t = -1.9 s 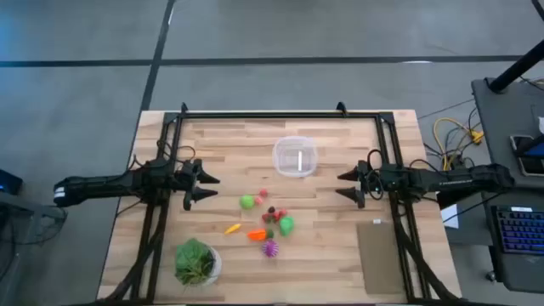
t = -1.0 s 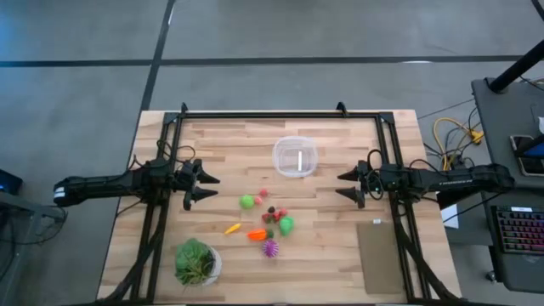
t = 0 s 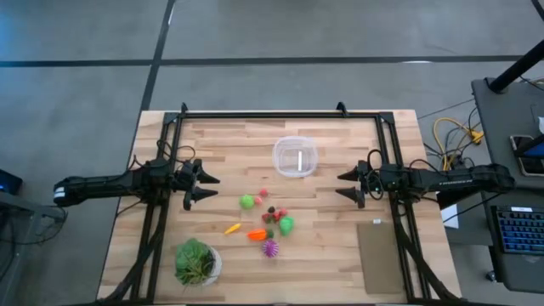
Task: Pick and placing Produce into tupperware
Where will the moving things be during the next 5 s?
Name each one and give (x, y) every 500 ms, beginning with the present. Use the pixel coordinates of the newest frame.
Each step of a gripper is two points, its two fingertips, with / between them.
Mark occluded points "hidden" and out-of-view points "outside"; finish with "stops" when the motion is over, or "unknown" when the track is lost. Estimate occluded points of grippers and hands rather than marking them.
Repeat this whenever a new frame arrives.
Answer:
robot's right gripper: (335, 190)/(337, 178) (335, 190)/(337, 178) (335, 190)/(337, 178) (342, 171)/(337, 165) (361, 152)/(348, 149) (348, 142)/(346, 137) (315, 142)/(322, 136) (314, 176)/(326, 165) (304, 211)/(319, 196) (290, 231)/(308, 221) (282, 232)/(300, 223)

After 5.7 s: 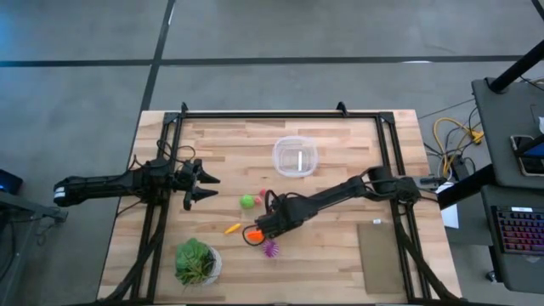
robot's right gripper: (280, 225)/(298, 216) (281, 224)/(300, 217) (283, 225)/(300, 220) (283, 226)/(300, 221) (283, 224)/(299, 218) (284, 221)/(296, 217) (289, 206)/(303, 202) (290, 214)/(306, 210) (279, 221)/(298, 218) (284, 223)/(304, 219) (286, 222)/(301, 219)

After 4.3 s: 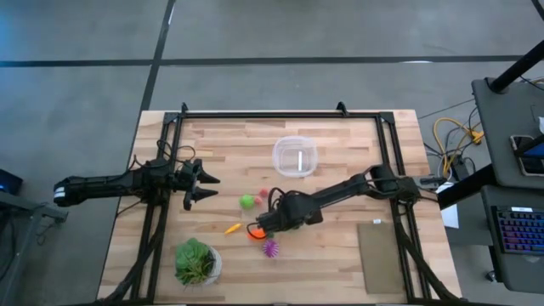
robot's right gripper: (283, 223)/(303, 219) (285, 223)/(303, 219) (286, 221)/(300, 217) (286, 220)/(298, 216) (287, 208)/(300, 204) (295, 155)/(308, 152) (298, 154)/(309, 149) (302, 161)/(314, 153) (292, 168)/(305, 158) (272, 190)/(281, 177) (273, 188)/(283, 175)

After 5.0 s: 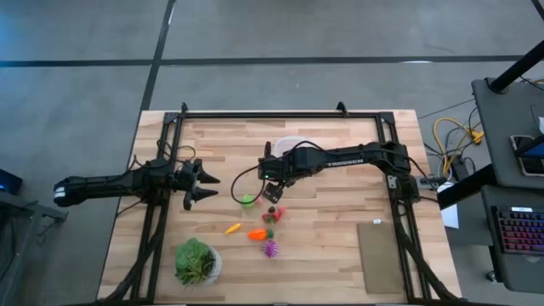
robot's right gripper: (273, 188)/(283, 175) (274, 196)/(279, 181) (267, 198)/(269, 183) (265, 198)/(267, 185) (262, 196)/(265, 185) (265, 196)/(267, 185) (265, 194)/(266, 187) (261, 190)/(262, 185) (269, 174)/(272, 170) (297, 164)/(301, 159) (300, 170)/(309, 162)

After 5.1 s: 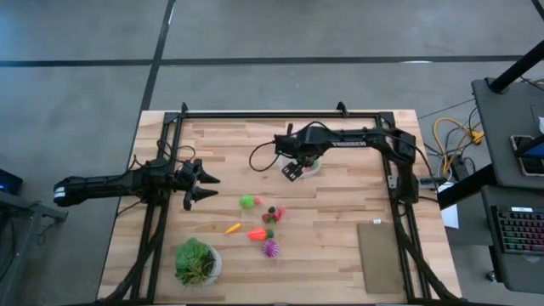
green toy pepper: (311, 158) (311, 158) (311, 158) (311, 158) (311, 158) (311, 158) (311, 158) hidden (311, 158) hidden (315, 147)
robot's right gripper: (297, 171)/(307, 161) (290, 208)/(292, 194) (283, 215)/(285, 202) (283, 217)/(284, 203) (284, 216)/(284, 204) (282, 215)/(282, 206) (282, 212)/(282, 207) (284, 190)/(287, 185) (308, 159)/(312, 155) (303, 156)/(308, 152) (304, 148)/(310, 143)

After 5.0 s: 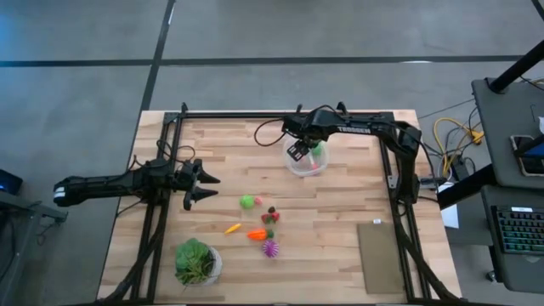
robot's left gripper: (220, 184)/(218, 192) (220, 184)/(218, 192) (220, 184)/(218, 193) (220, 180)/(218, 190) (218, 177)/(216, 186) (218, 178)/(214, 183) (218, 177)/(215, 181) (220, 182)/(217, 186) (228, 184)/(228, 190) (236, 172)/(235, 179) (230, 171)/(228, 178)
robot's right gripper: (304, 148)/(310, 143) (293, 194)/(295, 185) (282, 204)/(286, 193) (281, 215)/(285, 201) (279, 219)/(283, 206) (278, 219)/(282, 206) (265, 203)/(271, 190) (271, 175)/(279, 162) (299, 159)/(306, 146) (321, 136)/(329, 131) (325, 136)/(335, 133)

